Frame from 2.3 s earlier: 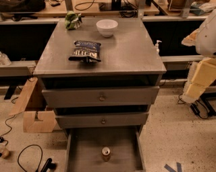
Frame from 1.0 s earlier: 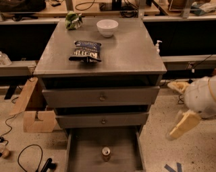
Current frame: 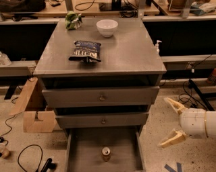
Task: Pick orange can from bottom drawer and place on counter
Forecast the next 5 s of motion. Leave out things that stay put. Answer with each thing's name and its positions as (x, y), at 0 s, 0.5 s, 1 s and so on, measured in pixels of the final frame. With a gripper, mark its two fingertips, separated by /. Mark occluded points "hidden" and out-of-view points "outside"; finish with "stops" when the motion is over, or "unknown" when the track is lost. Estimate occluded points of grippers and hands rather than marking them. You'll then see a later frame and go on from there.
robot gripper: (165, 99)/(159, 146) (160, 101)/(154, 147) (147, 109)/(139, 151) (137, 117)/(132, 156) (132, 126)/(128, 162) (129, 126)/(125, 161) (123, 129)/(121, 161) (119, 134)/(118, 165) (115, 138)/(115, 167) (111, 142)/(111, 167) (107, 145)/(107, 167)

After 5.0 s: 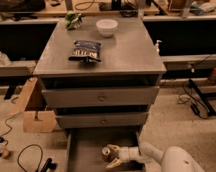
orange can: (106, 154) (105, 157) (104, 157) (104, 159) (104, 160) (103, 159) (103, 158) (103, 157) (102, 154) (104, 149) (112, 142)
robot gripper: (107, 145)/(107, 167) (105, 150)/(105, 162) (105, 149)/(104, 161) (107, 144)/(107, 169) (106, 143)/(106, 170) (103, 147)/(103, 166) (102, 150)/(101, 163) (101, 149)/(101, 162) (101, 145)/(100, 158) (103, 140)/(102, 154) (112, 132)/(108, 147)

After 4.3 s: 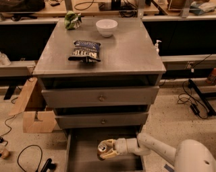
orange can: (102, 152) (110, 145) (114, 139) (118, 135) (127, 121) (140, 93) (146, 68) (148, 49) (143, 41) (137, 38) (132, 40)
robot gripper: (101, 143)/(100, 156) (109, 135)/(106, 149) (114, 129)/(110, 144) (117, 125)/(113, 140) (128, 109)/(122, 125) (144, 81)/(135, 94) (150, 57)/(140, 68) (150, 38)/(140, 47) (145, 30)/(136, 40) (137, 28)/(129, 36) (133, 31)/(125, 38)

